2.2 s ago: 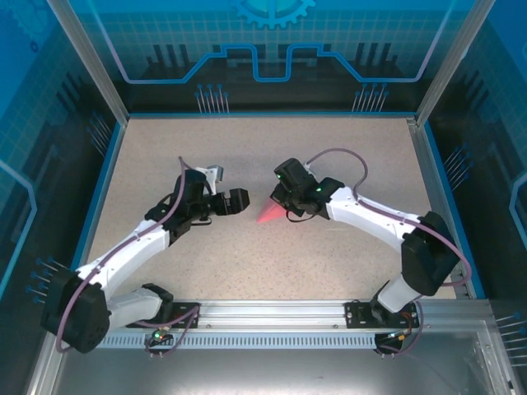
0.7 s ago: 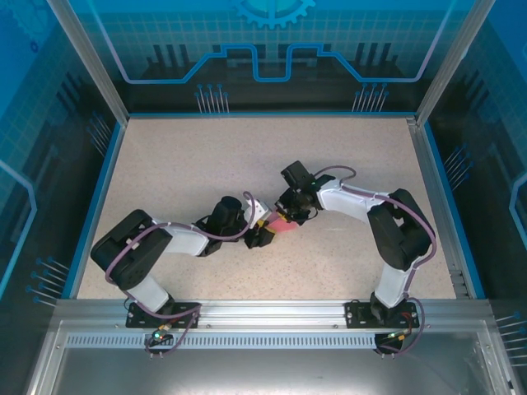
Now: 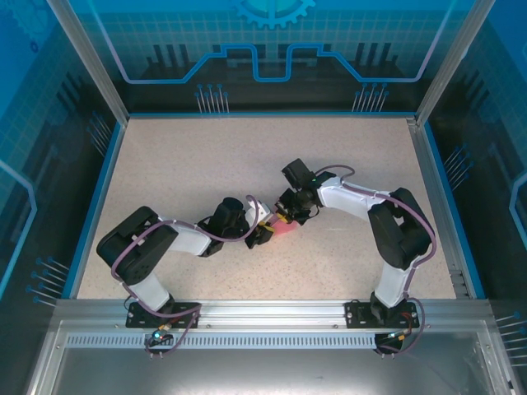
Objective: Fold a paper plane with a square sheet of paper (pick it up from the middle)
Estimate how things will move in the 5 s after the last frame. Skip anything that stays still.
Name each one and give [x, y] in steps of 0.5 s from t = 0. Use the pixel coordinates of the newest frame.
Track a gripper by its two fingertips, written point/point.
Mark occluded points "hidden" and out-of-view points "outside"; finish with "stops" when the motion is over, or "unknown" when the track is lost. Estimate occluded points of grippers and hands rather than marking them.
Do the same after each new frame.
robot's left gripper: [269, 224]/[273, 231] [271, 227]/[272, 230] [273, 229]/[274, 230] [274, 227]/[274, 228] [273, 226]/[273, 226] [272, 225]/[272, 225] [272, 224]/[272, 224] [271, 224]/[272, 224] [267, 225]/[271, 223] [263, 222]/[267, 220] [270, 217]/[272, 216]
robot's right gripper: [280, 217]/[281, 218] [277, 213]/[284, 220] [280, 198]/[295, 207] [280, 202]/[301, 210] [277, 210]/[294, 216] [280, 217]/[291, 223] stops

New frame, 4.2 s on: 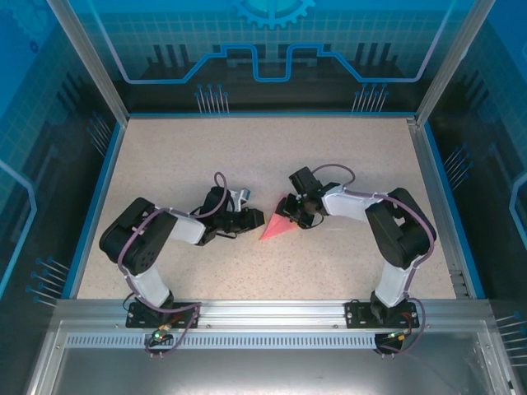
robot's left gripper: [262, 222]/[267, 220] [266, 219]/[270, 217] [270, 218]/[272, 217] [272, 222]/[274, 221] [274, 222]/[275, 221] [274, 224]/[276, 223] stops

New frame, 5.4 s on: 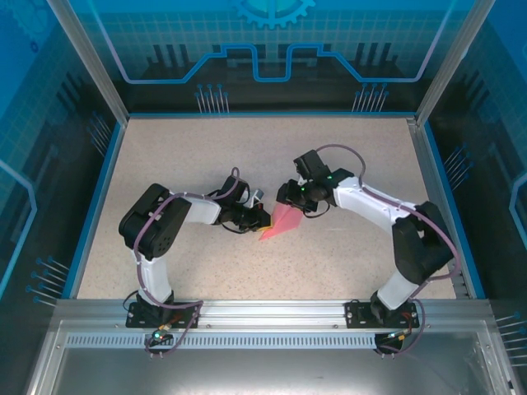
robot's right gripper: [280, 200]/[292, 205] [277, 211]/[280, 212] [274, 215]/[277, 216] [276, 218]/[279, 218] [276, 208]/[278, 209] [277, 217]/[279, 218] [282, 213]/[284, 213] [281, 204]/[283, 205] [280, 213]/[282, 213] [296, 200]/[298, 200] [306, 181]/[309, 182]

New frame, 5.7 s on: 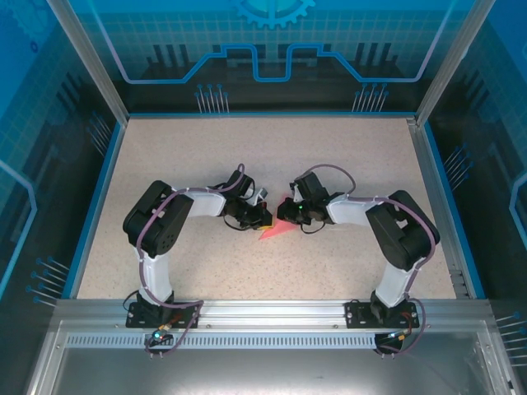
robot's left gripper: [271, 227]/[272, 227] [271, 227]/[272, 227] [271, 227]/[271, 227] [271, 227]/[272, 227] [271, 226]/[271, 226] [271, 225]/[273, 224] [266, 233]/[268, 232] [265, 233]/[267, 233] [263, 233]/[265, 232] [260, 237]/[262, 237] [257, 236]/[259, 235]
robot's right gripper: [278, 215]/[281, 216] [286, 211]/[288, 212] [306, 192]/[309, 194] [277, 214]/[278, 215] [277, 219]/[277, 219] stops

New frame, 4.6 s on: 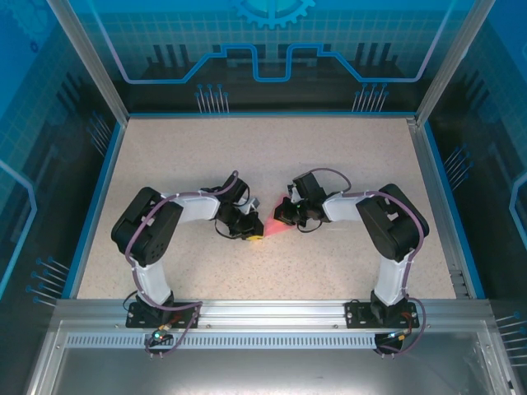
robot's left gripper: [260, 238]/[262, 237] [260, 233]/[262, 232] [268, 230]/[270, 229] [263, 234]/[264, 234] stops
robot's right gripper: [275, 219]/[275, 219] [275, 219]/[275, 219] [274, 218]/[274, 218] [274, 218]/[274, 218] [274, 218]/[274, 218] [274, 218]/[274, 218] [270, 224]/[270, 224] [268, 227]/[268, 227] [278, 217]/[278, 217] [267, 225]/[267, 225] [286, 209]/[286, 209]

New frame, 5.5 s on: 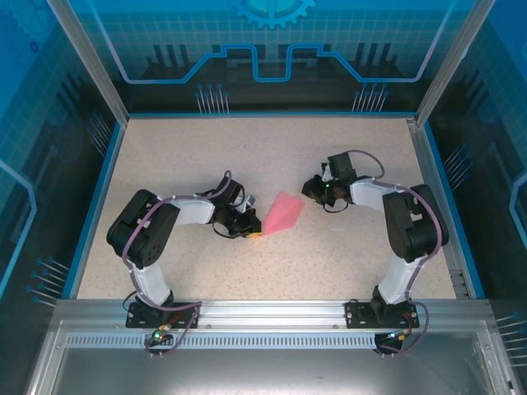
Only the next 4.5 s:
pink folded paper: [280, 215] [280, 215] [279, 215] [279, 214] [277, 211] [276, 201] [275, 190] [273, 189] [258, 187] [236, 189]
robot's left gripper: [260, 233]/[261, 233] [251, 211]/[265, 206] [233, 209]/[255, 199] [228, 209]/[250, 199] [235, 210]/[253, 196] [255, 195]/[263, 181] [266, 196]/[270, 190] [267, 194]/[268, 194] [258, 193]/[258, 193] [223, 193]/[224, 193]
robot's right gripper: [303, 192]/[307, 195] [281, 207]/[293, 214] [272, 207]/[283, 214] [271, 206]/[277, 211] [271, 203]/[271, 203] [274, 181]/[275, 181] [272, 184]/[272, 185] [271, 186]/[272, 187] [291, 183]/[306, 191] [313, 201]/[334, 208]

